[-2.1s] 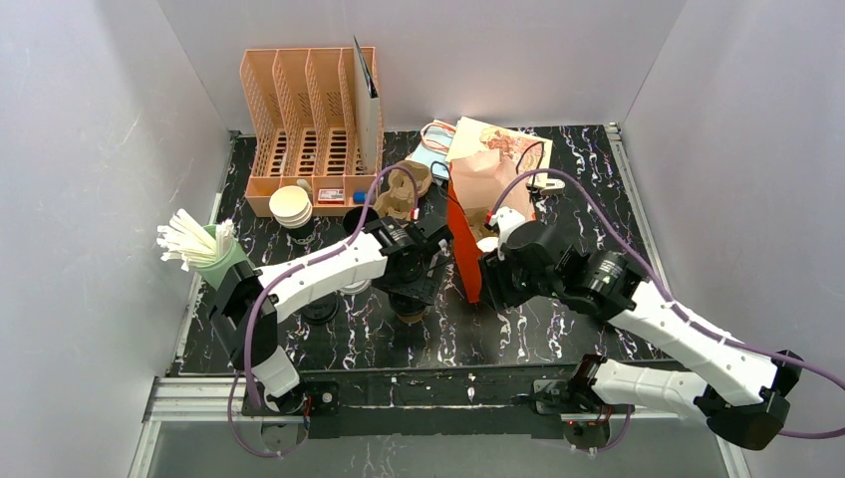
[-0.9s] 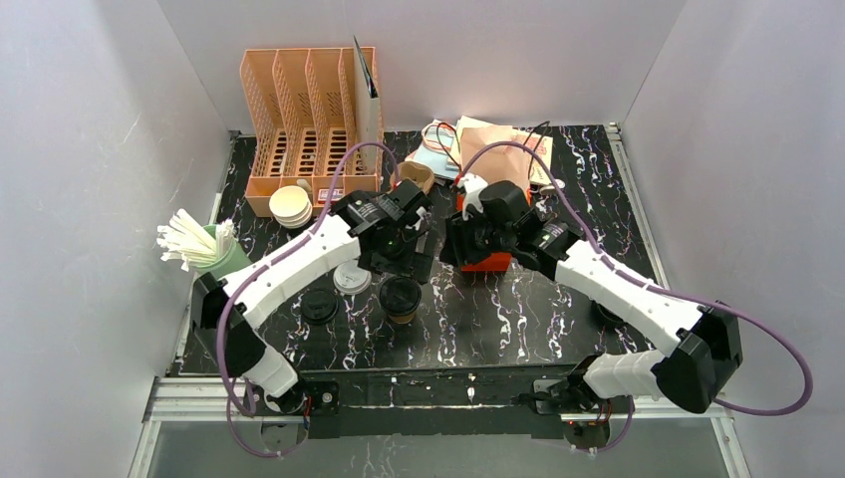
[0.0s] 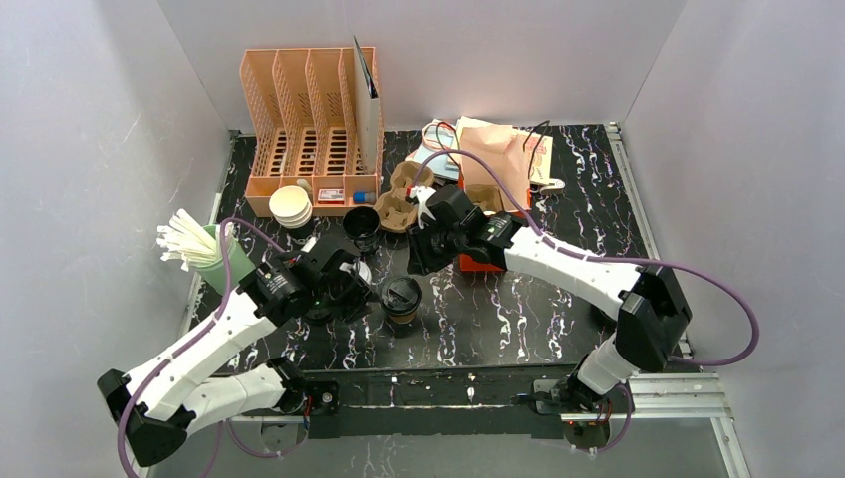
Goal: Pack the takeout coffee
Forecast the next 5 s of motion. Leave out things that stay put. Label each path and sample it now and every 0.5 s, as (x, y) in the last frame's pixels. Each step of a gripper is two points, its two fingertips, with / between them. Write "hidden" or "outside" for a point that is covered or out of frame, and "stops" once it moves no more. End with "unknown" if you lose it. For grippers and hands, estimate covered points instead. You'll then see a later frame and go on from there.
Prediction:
left gripper: (358, 318)/(374, 296) (369, 314)/(388, 291) (373, 316)/(389, 292) (375, 318)/(389, 292) (377, 322)/(391, 293) (378, 324)/(392, 293) (378, 323)/(393, 294) (378, 321)/(393, 296) (370, 309)/(388, 287) (364, 294)/(385, 278) (368, 276)/(390, 272)

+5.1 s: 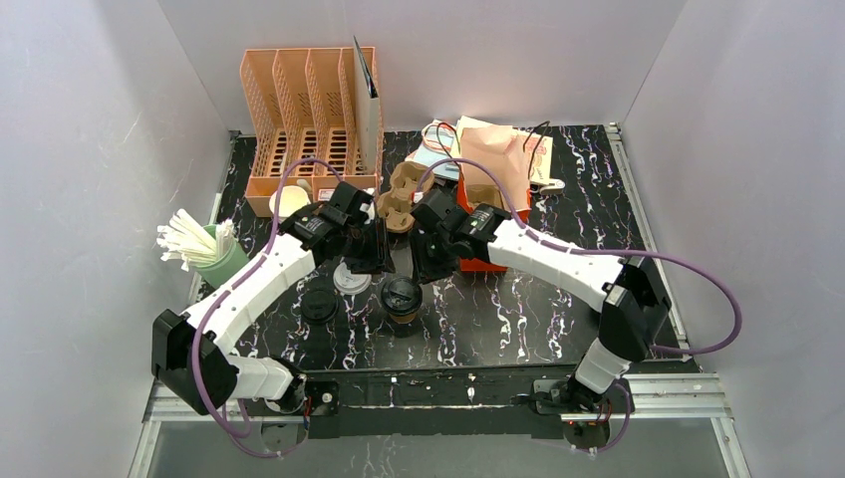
left gripper: (368, 273)/(391, 271) (366, 285)/(388, 284) (368, 288)/(389, 286) (372, 288)/(392, 289) (372, 288)/(392, 289) (371, 289)/(392, 289) (371, 283)/(392, 283) (372, 282)/(392, 284) (373, 287)/(393, 291) (374, 288)/(394, 291) (375, 280)/(397, 282)

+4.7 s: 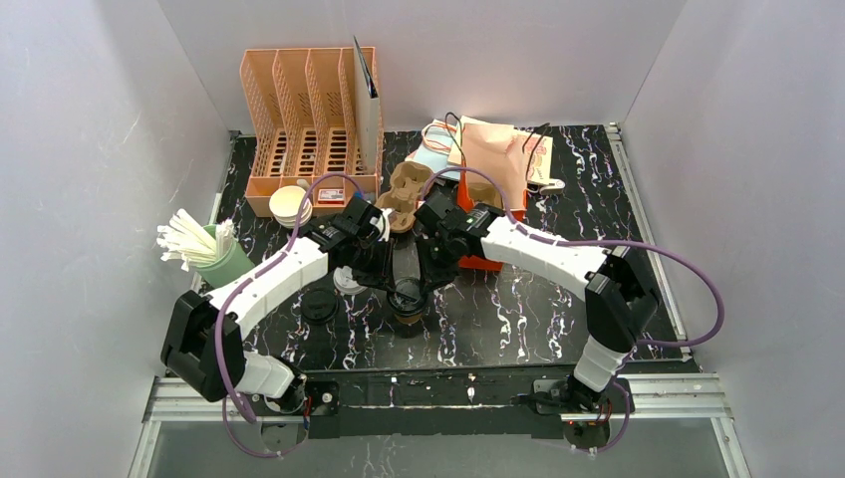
brown coffee cup with black lid: (408, 302) (408, 302) (408, 302) (408, 302) (408, 302) (409, 301) (409, 301) (409, 301) (409, 300) (409, 279) (434, 216)
left gripper: (374, 288)/(395, 290) (376, 272)/(398, 274) (375, 259)/(399, 261) (368, 275)/(389, 270) (361, 291)/(379, 278) (360, 294)/(378, 280) (360, 294)/(378, 281) (360, 294)/(378, 281) (353, 284)/(372, 273) (340, 262)/(361, 254) (354, 214)/(375, 205)
right gripper: (433, 290)/(422, 287) (438, 283)/(422, 282) (443, 273)/(421, 279) (433, 288)/(406, 288) (423, 304)/(391, 298) (423, 302)/(393, 306) (424, 301)/(393, 309) (424, 301)/(393, 309) (424, 299)/(393, 307) (425, 281)/(393, 289) (449, 219)/(419, 229)

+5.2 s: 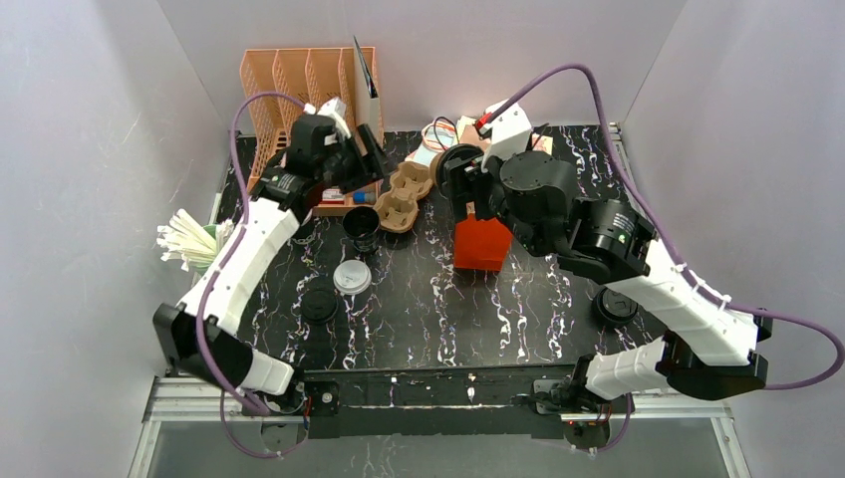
brown coffee cup with black lid: (458, 172) (501, 143) (491, 162) (490, 187) (488, 210) (481, 210) (478, 207) (480, 212) (481, 219) (461, 256) hidden
red paper bag: (488, 202) (488, 202) (488, 202) (477, 212) (463, 222) (464, 222) (465, 222) (465, 224) (470, 243) (463, 261) (470, 272)
cup with white lid: hidden hidden hidden hidden hidden hidden hidden hidden (471, 268) (459, 287) (469, 291)
left gripper: (372, 181)/(393, 168) (446, 148)/(466, 136) (444, 154)/(455, 147) (427, 167)/(438, 162) (405, 170)/(418, 167) (421, 162)/(434, 159) (425, 157)/(438, 153) (428, 168)/(441, 164) (424, 197)/(437, 193) (415, 220)/(427, 212) (421, 224)/(433, 216)
right gripper: (473, 174)/(445, 186) (516, 151)/(487, 159) (508, 167)/(475, 171) (510, 189)/(473, 192) (509, 207)/(472, 210) (503, 204)/(464, 207) (499, 202)/(461, 205) (500, 207)/(462, 210) (503, 213)/(467, 217) (479, 256)/(449, 262) (468, 262)/(439, 269)

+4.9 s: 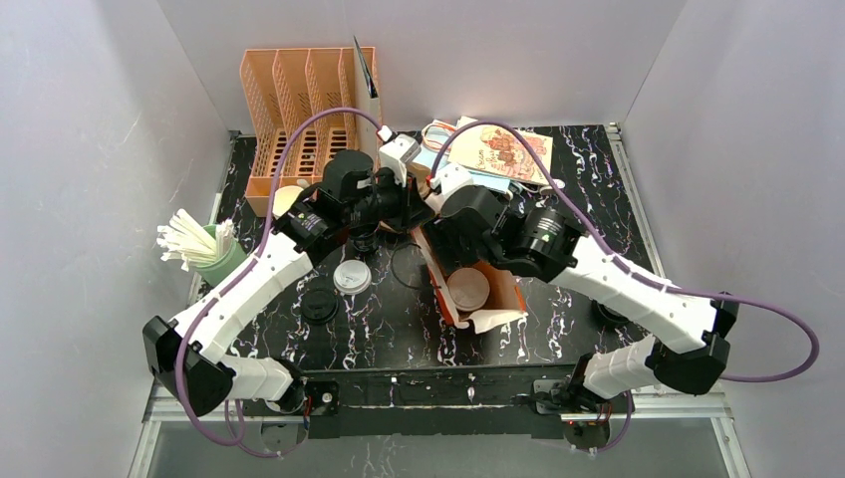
red paper bag: (469, 271) (480, 285) (478, 292) (475, 293) (470, 290) (466, 288) (465, 284) stops
cup with white lid: (467, 289) (483, 306) (481, 314) (479, 316) (478, 311) (475, 309) (473, 304) (475, 302) (475, 302) stops
left gripper: (421, 223)/(433, 215) (421, 230)/(430, 223) (420, 238)/(430, 232) (419, 242)/(429, 235) (412, 247)/(423, 240) (408, 247)/(419, 241) (408, 239)/(419, 233) (416, 233)/(428, 229) (417, 233)/(429, 229) (414, 226)/(426, 222) (412, 226)/(424, 222)
right gripper: (467, 261)/(438, 268) (473, 271)/(444, 277) (471, 276)/(441, 283) (470, 284)/(441, 290) (467, 283)/(438, 289) (463, 281)/(434, 287) (462, 276)/(434, 283) (465, 275)/(437, 281) (465, 274)/(437, 281) stops

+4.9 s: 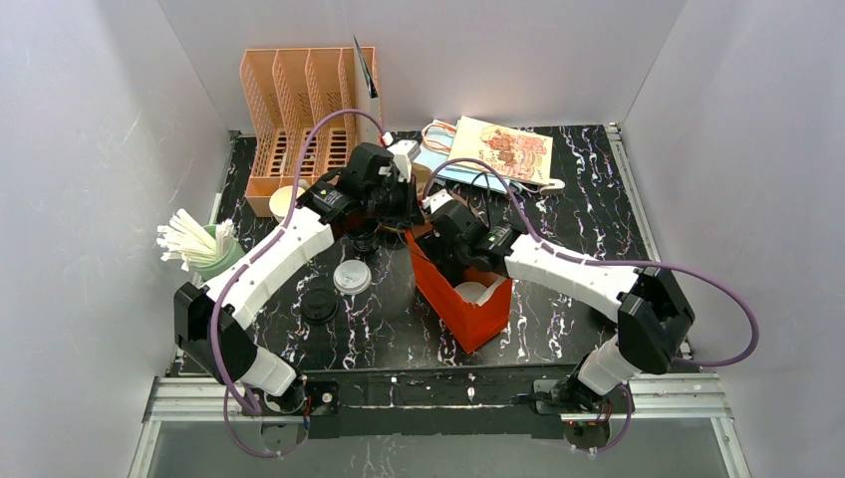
brown coffee cup with black lid: hidden (448, 261) (449, 263) (450, 267) (450, 264) (462, 248) stops
red paper bag: (462, 279) (463, 273) (467, 272) (467, 275) (466, 270) (477, 255) stops
cup with white lid: (470, 298) (468, 294) (470, 294) (471, 298) (469, 297) (481, 278) stops
left gripper: (412, 226)/(424, 222) (413, 224)/(425, 219) (415, 226)/(427, 221) (417, 227)/(429, 222) (421, 219)/(433, 213) (431, 199)/(446, 190) (359, 184)/(378, 182) (238, 193)/(255, 194) (172, 202)/(189, 205) (174, 214)/(189, 217) (176, 218)/(189, 219)
right gripper: (462, 271)/(434, 276) (463, 264)/(432, 267) (467, 260)/(437, 262) (474, 229)/(447, 238) (489, 197)/(460, 198) (502, 189)/(475, 193) (498, 191)/(470, 197) (483, 194)/(455, 200) (474, 199)/(445, 207) stops

